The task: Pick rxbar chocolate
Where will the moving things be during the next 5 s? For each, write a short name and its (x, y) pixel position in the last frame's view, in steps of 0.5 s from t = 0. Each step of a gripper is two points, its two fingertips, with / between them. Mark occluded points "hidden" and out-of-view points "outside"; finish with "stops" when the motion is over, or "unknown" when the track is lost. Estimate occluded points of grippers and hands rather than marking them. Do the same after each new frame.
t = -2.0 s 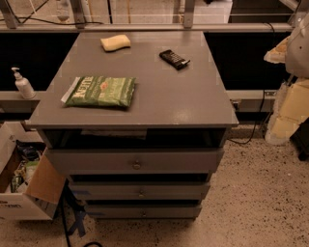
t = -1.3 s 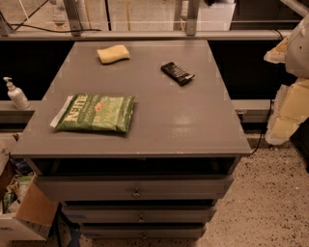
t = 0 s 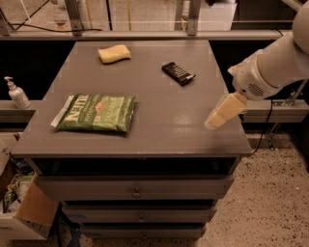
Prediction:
robot gripper: (208, 125)/(229, 70) (200, 117)/(224, 69) (195, 110)/(220, 68) (191, 105)/(217, 67) (187, 99)/(214, 66) (178, 91)/(207, 64) (172, 86)/(199, 65) (172, 83)/(196, 65) (177, 78)/(190, 67) (181, 75)/(187, 68) (181, 75)/(187, 68)

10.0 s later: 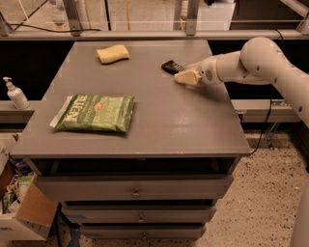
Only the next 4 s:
robot gripper: (176, 78)/(187, 68) (169, 86)/(196, 62) (169, 83)/(197, 57) (169, 81)/(194, 51) (171, 81)/(195, 49) (171, 82)/(192, 53) (172, 81)/(185, 64) (175, 77)/(180, 67) (180, 67)/(182, 62)

